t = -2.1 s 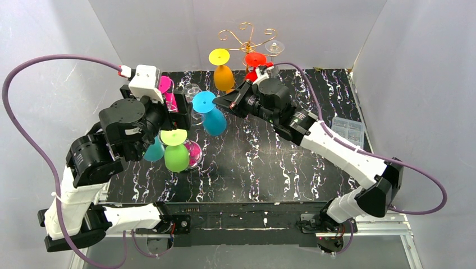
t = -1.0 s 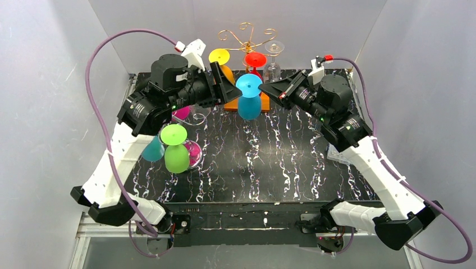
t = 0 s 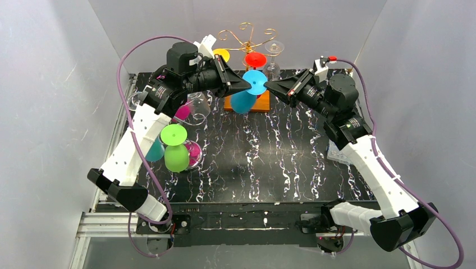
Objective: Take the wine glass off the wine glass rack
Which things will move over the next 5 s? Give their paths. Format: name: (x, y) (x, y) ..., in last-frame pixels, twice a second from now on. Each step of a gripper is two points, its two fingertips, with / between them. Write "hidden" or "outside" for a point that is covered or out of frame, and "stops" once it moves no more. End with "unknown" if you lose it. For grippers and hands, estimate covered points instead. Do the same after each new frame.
blue plastic wine glass: (248, 94) (250, 89) (253, 77) (258, 68) (265, 61) (276, 58) (283, 47) (296, 46) (317, 61) (323, 88) (323, 104)
robot's left gripper: (250, 86)/(250, 86) (252, 77)/(252, 77) (247, 62)/(247, 62) (244, 47)/(244, 47) (248, 44)/(248, 44) (250, 40)/(249, 38) (260, 72)/(252, 46) (240, 83)/(248, 69) (212, 100)/(233, 99) (189, 104)/(213, 107) (180, 104)/(206, 108)
robot's right gripper: (266, 84)/(266, 84) (270, 75)/(276, 89) (280, 87)/(283, 95) (278, 80)/(277, 87) (283, 73)/(275, 77) (290, 69)/(289, 69) (287, 53)/(287, 53) (304, 38)/(304, 38) (312, 67)/(312, 67) (319, 90)/(319, 90) (315, 104)/(315, 104)

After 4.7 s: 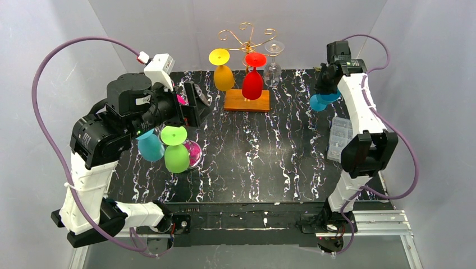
blue plastic wine glass: (325, 97) (322, 108) stops
robot's left gripper: (187, 104)/(212, 108) (180, 104)/(206, 108) (180, 105)/(206, 109) (181, 108)/(207, 112) (172, 111)/(200, 115) (162, 121)/(190, 127) (163, 125)/(190, 135) (165, 126)/(191, 137) (164, 128)/(190, 138) (167, 129)/(188, 137) (166, 127)/(187, 134)
robot's right gripper: (318, 92)/(318, 92) (315, 105)/(315, 105) (313, 104)/(321, 107) (313, 99)/(327, 103) (315, 91)/(334, 97) (314, 81)/(337, 88) (303, 82)/(325, 88) stops

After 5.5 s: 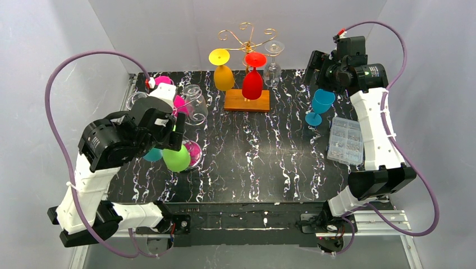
green plastic wine glass: (176, 151) (173, 148) (173, 145) (175, 143) (184, 143) (200, 138) (219, 127) (233, 116) (238, 107) (242, 100) (254, 99)
robot's left gripper: (160, 129)/(181, 135) (154, 128)/(177, 132) (154, 126)/(177, 131) (161, 122)/(183, 127) (172, 121)/(193, 127) (183, 119)/(203, 125) (205, 103)/(225, 106) (211, 93)/(232, 93) (209, 87)/(227, 83) (212, 83)/(226, 77) (211, 85)/(232, 80)
robot's right gripper: (301, 81)/(324, 88) (300, 82)/(322, 88) (300, 82)/(322, 88) (300, 82)/(322, 88) (293, 85)/(315, 91) (270, 98)/(287, 103) (256, 114)/(266, 123) (254, 113)/(256, 123) (260, 103)/(255, 112) (261, 98)/(260, 99) (261, 87)/(261, 87)

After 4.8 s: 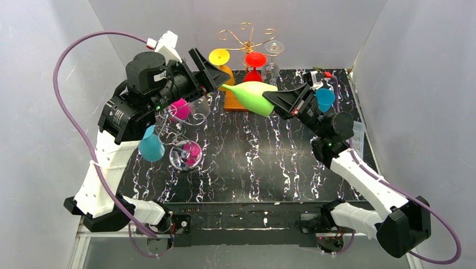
green plastic wine glass: (246, 96) (265, 104) (283, 112) (301, 120) (308, 126) stops
robot's left gripper: (212, 83)/(229, 76) (210, 87)/(231, 85) (206, 92)/(228, 94) (203, 94)/(225, 97) (199, 97)/(222, 101) (196, 100)/(219, 104) (197, 101)/(220, 105) (195, 102)/(218, 106) (182, 88)/(210, 92) (185, 85)/(212, 88) (180, 85)/(203, 85)
robot's right gripper: (264, 93)/(264, 93) (264, 78)/(264, 78) (288, 75)/(288, 76) (296, 102)/(296, 102) (300, 115)/(300, 115) (299, 123)/(299, 123) (294, 123)/(302, 123) (292, 115)/(314, 117) (293, 106)/(317, 109) (288, 103)/(310, 107) (287, 104)/(308, 108)

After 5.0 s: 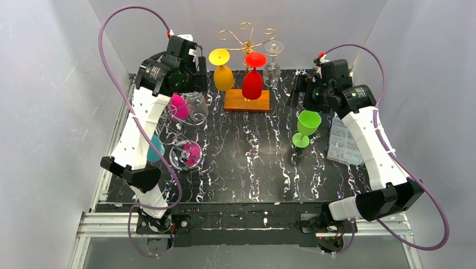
robot's left gripper: (182, 86)/(202, 85) (185, 90)/(203, 89) (186, 90)/(203, 90) (186, 88)/(202, 88) (185, 88)/(202, 87) (186, 87)/(200, 87) (186, 87)/(200, 87) (188, 87)/(197, 87) (182, 86)/(197, 86) (176, 89)/(189, 86) (183, 90)/(195, 86)
robot's right gripper: (287, 104)/(308, 108) (286, 103)/(308, 107) (286, 104)/(308, 108) (286, 104)/(308, 108) (287, 104)/(308, 108) (286, 106)/(308, 109) (279, 107)/(300, 110) (243, 104)/(262, 106) (221, 99)/(237, 103) (212, 87)/(226, 91) (209, 94)/(223, 100)

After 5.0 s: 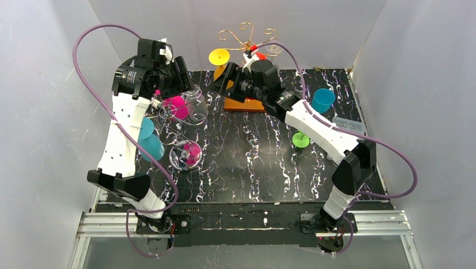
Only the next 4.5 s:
robot's right gripper: (207, 87)/(222, 93) (213, 104)/(225, 114) (214, 100)/(221, 114) (207, 101)/(210, 117) (206, 96)/(205, 113) (204, 92)/(201, 109) (202, 92)/(198, 109) (200, 94)/(197, 108) stops

